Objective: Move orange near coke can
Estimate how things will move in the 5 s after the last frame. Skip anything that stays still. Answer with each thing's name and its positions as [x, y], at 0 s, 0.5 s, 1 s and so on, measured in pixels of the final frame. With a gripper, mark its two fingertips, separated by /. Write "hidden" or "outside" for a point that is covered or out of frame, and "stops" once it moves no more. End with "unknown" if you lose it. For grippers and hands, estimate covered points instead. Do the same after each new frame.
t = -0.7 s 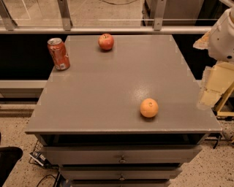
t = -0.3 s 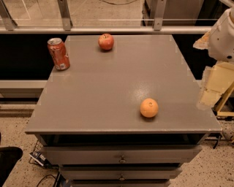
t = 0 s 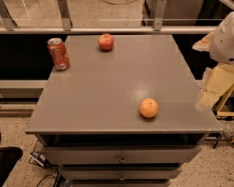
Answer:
orange: [149, 108] [149, 108] [149, 108] [149, 108] [149, 108] [149, 108] [149, 108] [149, 108] [149, 107] [149, 106] [144, 103]
robot gripper: [193, 47]/[198, 108] [191, 59]/[191, 118] [186, 66]/[181, 123] [179, 71]/[169, 124] [171, 77]/[158, 126] [164, 79]/[151, 128] [160, 81]/[146, 130] [155, 85]/[143, 127] [150, 91]/[141, 119] [146, 96]/[140, 112] [140, 93]/[135, 109]

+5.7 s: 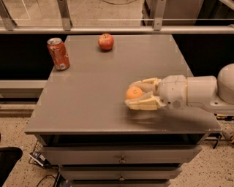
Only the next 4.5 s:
orange: [135, 95] [111, 85] [87, 75] [76, 73] [65, 74] [59, 76] [56, 77] [54, 78] stops
robot gripper: [130, 87]/[125, 102] [107, 77]/[102, 92] [84, 67]/[78, 81] [73, 65]/[67, 79] [62, 67]/[56, 79] [57, 69]/[51, 81] [53, 70]/[47, 82] [52, 70]/[46, 83] stops

